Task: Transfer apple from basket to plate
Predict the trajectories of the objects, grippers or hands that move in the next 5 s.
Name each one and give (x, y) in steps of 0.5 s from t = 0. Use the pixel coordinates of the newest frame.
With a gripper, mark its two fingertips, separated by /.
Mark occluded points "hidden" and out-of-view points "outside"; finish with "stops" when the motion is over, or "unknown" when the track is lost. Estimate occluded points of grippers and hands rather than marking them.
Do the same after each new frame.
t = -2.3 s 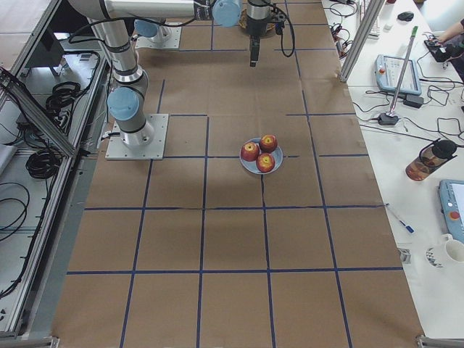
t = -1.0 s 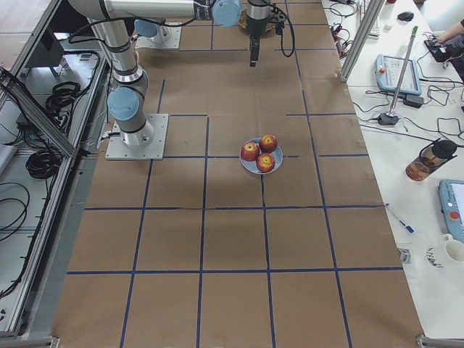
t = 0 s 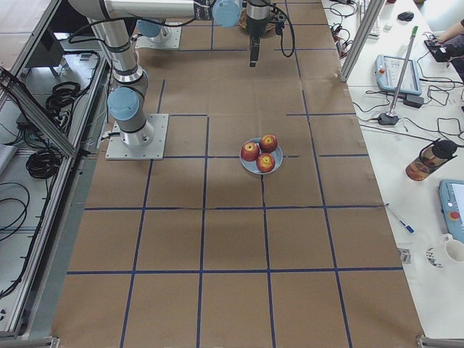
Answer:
robot's left gripper: outside/(245, 7) (256, 6)/(252, 13) (260, 12)/(256, 19) (262, 16)/(259, 23) (262, 20)/(259, 26) (262, 20)/(260, 25) (261, 19)/(260, 24) (254, 42)/(255, 49) (253, 64)/(254, 72) (256, 69)/(256, 77) (256, 72)/(257, 79)

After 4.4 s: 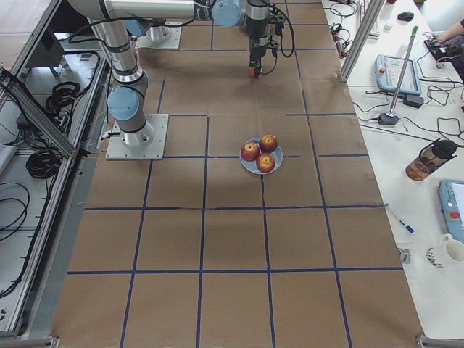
robot's left gripper: (255, 69)/(256, 76) (256, 72)/(257, 79) (257, 72)/(258, 80) (259, 65)/(260, 75) (260, 29)/(261, 39) outside outside stops
robot's right gripper: (252, 52)/(252, 67) (252, 52)/(252, 67) (252, 52)/(252, 67) (252, 52)/(252, 67) (252, 52)/(252, 67) (256, 51)/(255, 65) (265, 44)/(264, 57) (266, 49)/(266, 60) (263, 62)/(263, 73) (261, 68)/(260, 79) (257, 71)/(257, 82)

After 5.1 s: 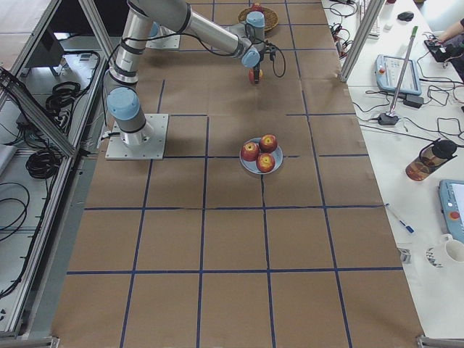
red-yellow apple: (255, 75) (263, 77) (270, 80) (271, 92) (267, 116) (263, 139) (263, 145) stops
robot's right gripper: (257, 71)/(257, 82) (259, 74)/(258, 81) (268, 73)/(268, 80) (277, 96)/(279, 105) (268, 130)/(271, 141) (260, 141)/(263, 152) (261, 143)/(264, 154) (263, 141)/(267, 154) (263, 131)/(268, 148) (267, 94)/(273, 109) (257, 62)/(260, 76)

